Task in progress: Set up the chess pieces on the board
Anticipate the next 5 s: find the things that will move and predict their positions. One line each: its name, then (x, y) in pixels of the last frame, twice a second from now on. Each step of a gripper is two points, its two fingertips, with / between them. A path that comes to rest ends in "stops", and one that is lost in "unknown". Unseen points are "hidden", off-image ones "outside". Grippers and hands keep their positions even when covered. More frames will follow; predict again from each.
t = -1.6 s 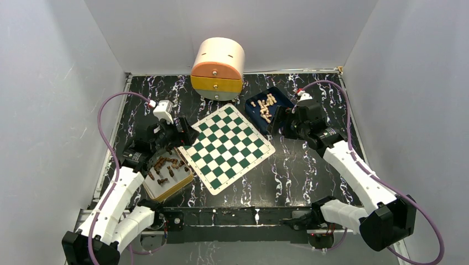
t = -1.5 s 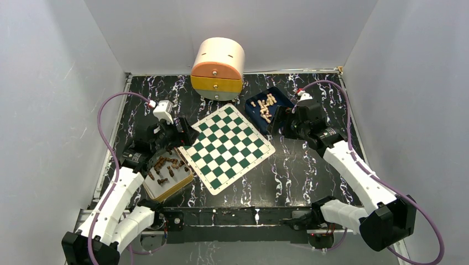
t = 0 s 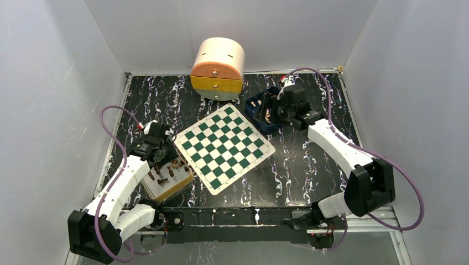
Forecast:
dark brown chess piece: hidden hidden hidden hidden hidden (209, 142) (211, 139) (214, 136) (217, 131) (219, 124) (219, 124)
dark brown chess piece: hidden hidden hidden hidden hidden (208, 147) (212, 144) (216, 139) (220, 133) (222, 126) (223, 128)
robot's left gripper: (167, 160)/(174, 156) (165, 172)/(171, 168) (167, 174)/(171, 171) (165, 167)/(167, 165) (167, 144)/(170, 143) (198, 142)/(200, 142) (210, 148)/(211, 149) (211, 142)/(212, 142) (216, 128)/(217, 127) (216, 123)/(217, 122) (216, 123)/(217, 122)
robot's right gripper: (255, 116)/(271, 118) (256, 117)/(272, 118) (258, 118)/(275, 119) (259, 123)/(276, 124) (259, 129)/(276, 130) (243, 135)/(250, 136) (218, 139)/(224, 139) (227, 144)/(234, 141) (219, 141)/(227, 129) (217, 129)/(226, 118) (218, 126)/(219, 124)

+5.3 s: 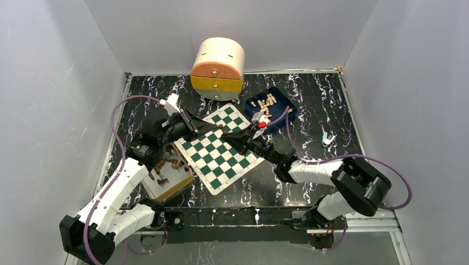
dark brown chess piece: (219, 127) (202, 123) (193, 127) (195, 129) stops
dark brown chess piece: (224, 136) (240, 142) (248, 146) (248, 146) (248, 146) (248, 147) (245, 146) (234, 148) (243, 168) hidden (246, 174)
robot's left gripper: (213, 126)/(214, 125) (199, 121)/(201, 121) (190, 125)/(192, 125) (192, 127)/(194, 127) (194, 126)/(196, 126) (194, 127)/(196, 128) (199, 111)/(204, 111) (210, 121)/(214, 122) (191, 132)/(196, 133) (179, 132)/(185, 133) (179, 132)/(185, 133)
robot's right gripper: (222, 134)/(222, 134) (238, 143)/(238, 143) (247, 147)/(247, 147) (247, 147)/(247, 147) (248, 147)/(248, 147) (248, 148)/(249, 148) (247, 150)/(247, 150) (232, 152)/(233, 152) (244, 172)/(246, 172) (251, 175)/(255, 174) (248, 174)/(253, 172)

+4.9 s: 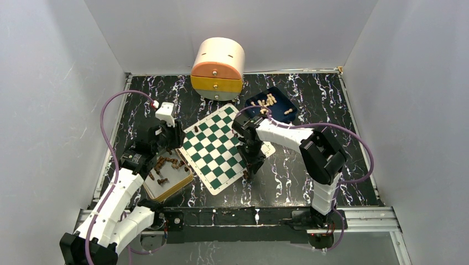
dark brown chess piece: (245, 174) (246, 174) (247, 174) (247, 174) (245, 171) (230, 144) (223, 123) (221, 118) hidden hidden hidden
robot's left gripper: (179, 132)/(185, 133) (179, 132)/(185, 133) (177, 132)/(183, 133) (177, 132)/(183, 133) (178, 132)/(184, 133) (194, 128)/(201, 127) (205, 124)/(211, 123) (214, 122)/(220, 121) (218, 117)/(220, 117) stops
robot's right gripper: (249, 174)/(254, 173) (242, 170)/(251, 168) (242, 171)/(250, 169) (243, 172)/(249, 170) (246, 172)/(249, 171) (229, 139)/(231, 141) (225, 116)/(225, 119) (223, 111)/(223, 114) stops

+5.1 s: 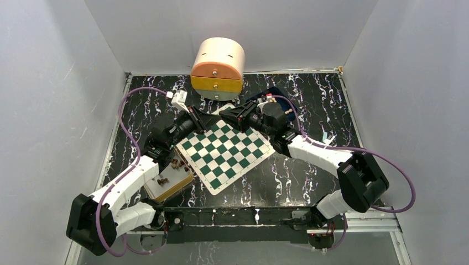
robot's left gripper: (219, 116)/(221, 116) (212, 116)/(214, 116) (185, 127)/(187, 127) (180, 136)/(182, 136) (181, 140)/(183, 141) (181, 139)/(183, 139) (179, 138)/(185, 138) (161, 127)/(172, 125) (150, 158)/(159, 154) (153, 170)/(159, 166) (153, 169)/(158, 166)
robot's right gripper: (220, 112)/(221, 116) (226, 124)/(232, 134) (240, 137)/(253, 141) (246, 138)/(262, 139) (247, 137)/(262, 137) (247, 136)/(263, 136) (248, 136)/(263, 136) (248, 137)/(264, 137) stops

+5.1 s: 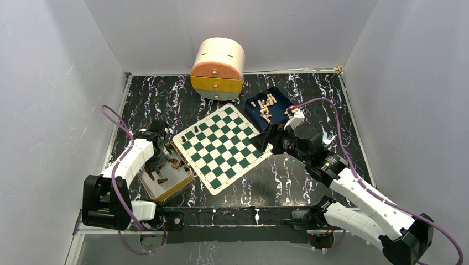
dark brown chess piece: (158, 171) (158, 171) hidden hidden hidden (202, 119) (204, 122) stops
robot's left gripper: (153, 170)/(158, 167) (152, 168)/(154, 167) (152, 159)/(155, 158) (166, 130)/(168, 129) (186, 115)/(189, 115) (201, 115)/(203, 116) (203, 119)/(205, 120) stops

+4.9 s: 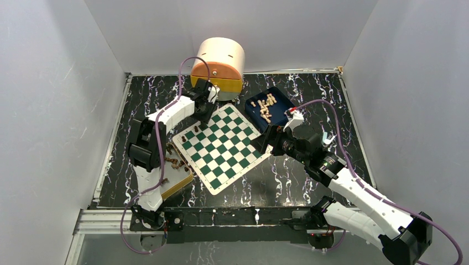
robot's left gripper: (200, 120)/(206, 122) (189, 109)/(195, 110) (163, 131)/(167, 129) (162, 154)/(165, 152) (163, 160)/(167, 156) (158, 158)/(162, 154) (166, 161)/(169, 156) (167, 162)/(170, 158) (166, 161)/(167, 160) (157, 151)/(159, 148) (165, 162)/(169, 157)
robot's right gripper: (251, 141)/(267, 141) (251, 141)/(267, 141) (251, 142)/(267, 142) (251, 142)/(267, 142) (251, 142)/(267, 142) (251, 142)/(267, 142) (251, 142)/(267, 142) (251, 142)/(267, 142) (251, 142)/(267, 142) (243, 147)/(258, 147) (242, 148)/(257, 148)

